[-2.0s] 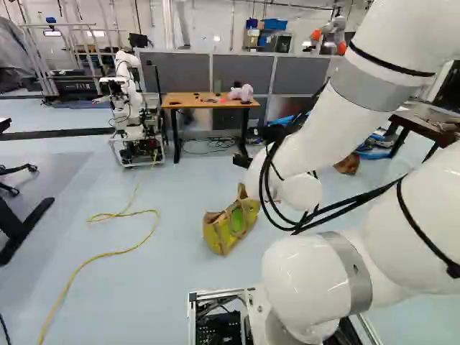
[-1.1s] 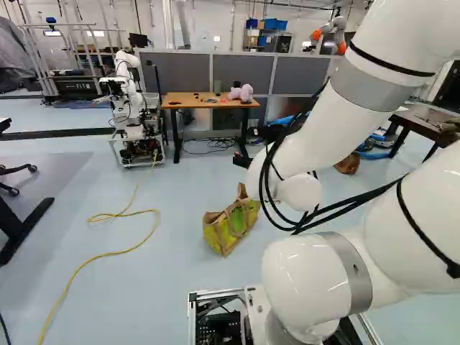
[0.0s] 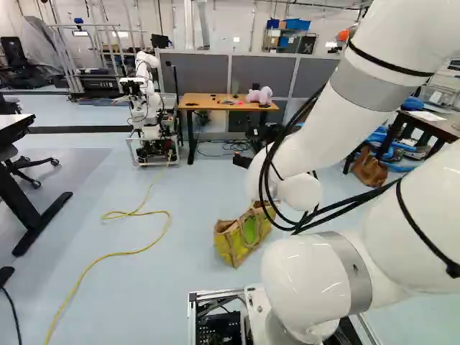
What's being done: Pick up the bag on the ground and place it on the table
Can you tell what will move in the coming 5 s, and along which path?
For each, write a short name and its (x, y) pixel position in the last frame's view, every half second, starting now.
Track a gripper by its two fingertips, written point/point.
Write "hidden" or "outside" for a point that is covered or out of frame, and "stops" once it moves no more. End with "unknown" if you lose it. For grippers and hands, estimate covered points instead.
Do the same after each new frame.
yellow and brown tote bag: (244, 232) (246, 237) (248, 243) (249, 247) stops
robot's right gripper: (238, 155)/(269, 154) (238, 155)/(269, 154) (238, 155)/(269, 154) (238, 155)/(269, 154) (237, 153)/(268, 152) (237, 151)/(267, 151) (238, 155)/(266, 156) (238, 160)/(265, 163) (236, 167)/(262, 172) (232, 173)/(258, 180) (233, 179)/(258, 189)

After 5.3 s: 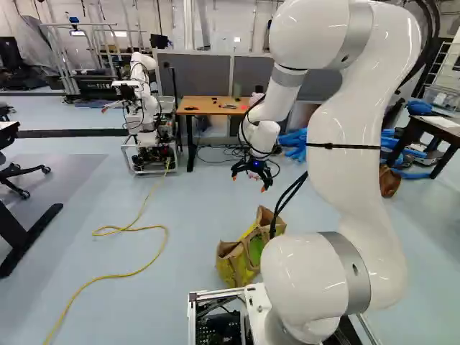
robot's right gripper: (235, 182)/(260, 192) (235, 187)/(260, 197) (235, 192)/(259, 202) (235, 197)/(258, 208) (236, 200)/(255, 215) (236, 204)/(253, 221) (236, 209)/(253, 225) (235, 214)/(252, 229) (235, 218)/(251, 233) (234, 222)/(250, 237) (234, 226)/(250, 241)

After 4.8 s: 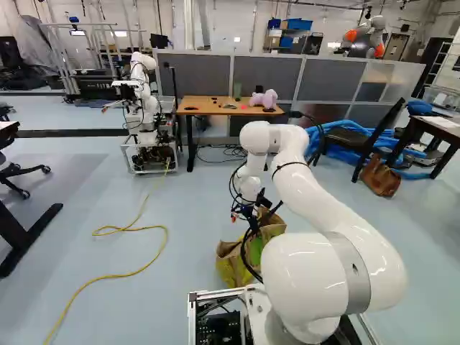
yellow and brown tote bag: (249, 249) (249, 250) (249, 250) (247, 249) (245, 248) (246, 245) (245, 241) (244, 237) (243, 233) (242, 229) (243, 225)
robot's right gripper: (234, 224)/(250, 239) (234, 228)/(249, 243) (233, 232)/(249, 247) (234, 236)/(247, 249) (238, 242)/(242, 246) (240, 240)/(241, 241) (241, 237)/(241, 237) (241, 233)/(242, 233) (242, 229)/(243, 229) (242, 225)/(243, 225) (243, 220)/(244, 220)

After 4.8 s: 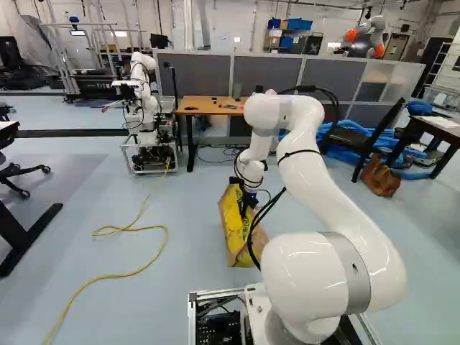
yellow and brown tote bag: (242, 226) (243, 222) (244, 218) (244, 213) (244, 207) (243, 199) (242, 191) (240, 184) (240, 178) (240, 172) (240, 166)
robot's right gripper: (243, 222)/(243, 222) (243, 218)/(244, 218) (244, 213)/(244, 213) (244, 208)/(245, 208) (244, 202)/(245, 202) (244, 194)/(245, 194) (243, 187)/(244, 187) (241, 181)/(242, 181) (240, 174)/(241, 174) (240, 167)/(241, 167) (240, 162)/(241, 162)

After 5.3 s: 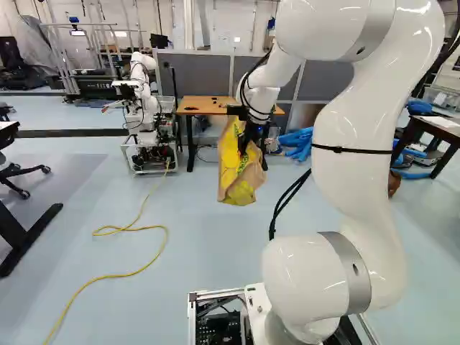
yellow and brown tote bag: (240, 162) (241, 157) (242, 152) (243, 146) (245, 141) (246, 135) (248, 128) (251, 121) (254, 114) (258, 106) (262, 99)
robot's right gripper: (240, 159)/(241, 159) (240, 154)/(241, 154) (241, 149)/(241, 149) (241, 144)/(242, 144) (242, 139)/(243, 138) (243, 133)/(244, 133) (245, 127)/(246, 127) (247, 120)/(248, 120) (249, 114)/(250, 113) (252, 106)/(252, 106) (254, 98)/(255, 98)

